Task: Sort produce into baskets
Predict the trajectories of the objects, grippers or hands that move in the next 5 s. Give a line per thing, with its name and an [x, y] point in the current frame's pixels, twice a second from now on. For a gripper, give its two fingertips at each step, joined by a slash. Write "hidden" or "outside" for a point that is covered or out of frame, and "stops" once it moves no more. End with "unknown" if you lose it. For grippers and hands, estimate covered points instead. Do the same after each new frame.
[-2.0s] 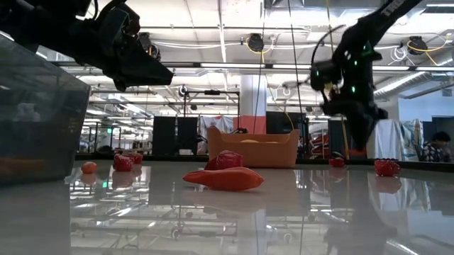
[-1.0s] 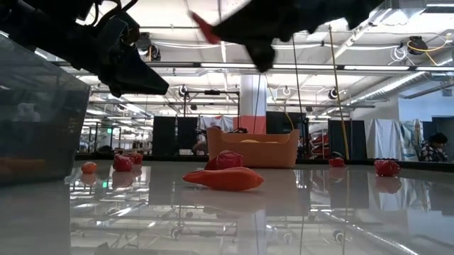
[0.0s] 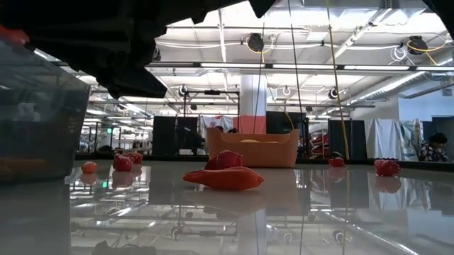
robot's left gripper: [165, 95]/[166, 91] [159, 106]/[161, 101] [131, 121]/[140, 118] [114, 149]/[125, 148] [118, 162]/[129, 160] [121, 162]/[124, 162] [132, 138]/[132, 138] [121, 83]/[121, 83] outside outside outside
robot's right gripper: [16, 20]/[23, 26] [66, 15]/[74, 28] [258, 59]/[249, 66] [353, 85]/[340, 92] [391, 105]/[373, 111] [392, 103]/[374, 109] [391, 103]/[374, 109] [374, 80]/[358, 89] [371, 73]/[355, 83] [368, 69]/[352, 79] [368, 70]/[352, 79]

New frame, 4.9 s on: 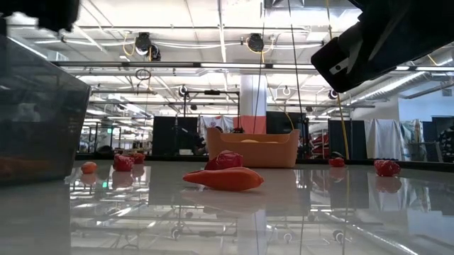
orange carrot: [89, 168] [89, 168] [89, 168] [89, 168] [92, 168] [97, 167] [100, 167] [110, 142] [115, 75] [24, 19] hidden
translucent grey bin: [38, 113] [38, 113] [38, 113] [38, 113] [39, 110] [40, 105] [40, 103] [37, 113] stops
robot's left gripper: outside [126, 10]/outside [110, 103]/[92, 101] [94, 150]/[72, 152] [99, 157]/[76, 159] [91, 167]/[67, 169] [93, 168]/[87, 169] [102, 147]/[101, 147] [115, 86]/[114, 86] outside outside
robot's right gripper: [368, 70]/[352, 79] [360, 72]/[345, 81] [341, 76]/[329, 84] [323, 68]/[315, 78] [324, 69]/[315, 78] [324, 69]/[315, 79] [325, 69]/[316, 79] [325, 69]/[316, 79] [317, 53]/[309, 64] [317, 14]/[307, 30] outside/[340, 5]

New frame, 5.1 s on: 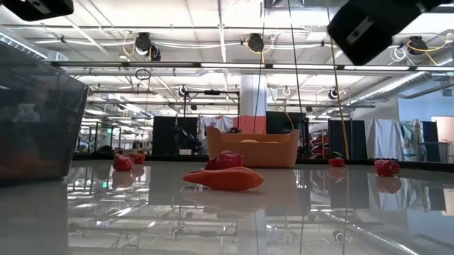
orange carrot: [226, 178] [226, 178] [226, 178] [226, 178] [225, 180] [225, 166] [232, 87] hidden hidden hidden hidden
robot's left gripper: outside outside [226, 63]/[213, 36] [202, 156]/[181, 149] [201, 171]/[184, 173] [196, 195]/[179, 200] [197, 154]/[195, 154] outside outside outside outside
robot's right gripper: outside outside outside outside/[375, 1] outside/[374, 2] outside/[374, 2] outside outside outside [333, 56]/[332, 64] [364, 110]/[369, 111]

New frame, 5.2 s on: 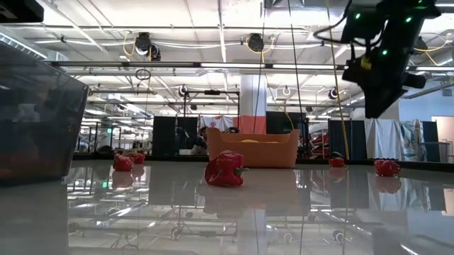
orange carrot: hidden hidden hidden hidden [373, 161] [331, 116] [244, 60] [148, 2] [35, 5] hidden hidden
robot's left gripper: outside outside outside [133, 30]/[131, 19] [131, 30]/[129, 22] [128, 55]/[126, 48] [126, 64]/[126, 59] [122, 80]/[121, 74] [113, 98]/[112, 94] stops
robot's right gripper: [368, 118]/[373, 118] [381, 134]/[392, 133] [377, 150]/[390, 148] [375, 171]/[387, 170] [379, 165]/[379, 164] [335, 127]/[335, 127] [261, 57]/[261, 57] outside outside [37, 26]/[54, 46] [106, 59]/[120, 75]

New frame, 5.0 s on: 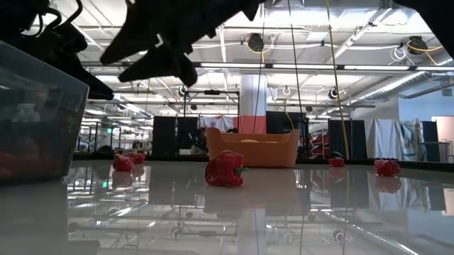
red pepper: [123, 163] [124, 162] [126, 161] [117, 159] [116, 160] [118, 161] [118, 161] [125, 155] [161, 124] [197, 93] [303, 77]
robot's right gripper: [106, 59]/[120, 75] [134, 111]/[151, 118] [120, 152]/[138, 158] [120, 169]/[134, 172] [129, 166]/[130, 166] [119, 148]/[136, 147] [95, 144]/[121, 141] [100, 169]/[123, 164] [109, 166]/[120, 164] [173, 102]/[177, 103] [297, 83]/[294, 89]

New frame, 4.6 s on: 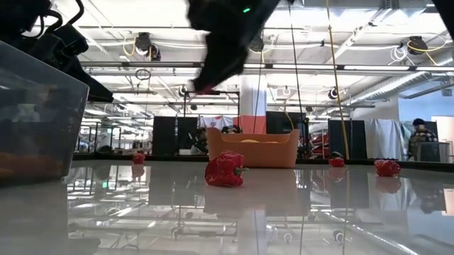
red pepper: [204, 87] [328, 74] hidden hidden hidden hidden hidden hidden hidden hidden hidden
robot's right gripper: [195, 91]/[197, 93] [331, 80]/[325, 87] outside outside outside outside [359, 74]/[355, 85] [251, 85]/[244, 104] [225, 133]/[216, 140] [219, 149]/[217, 151] [226, 189]/[225, 181]

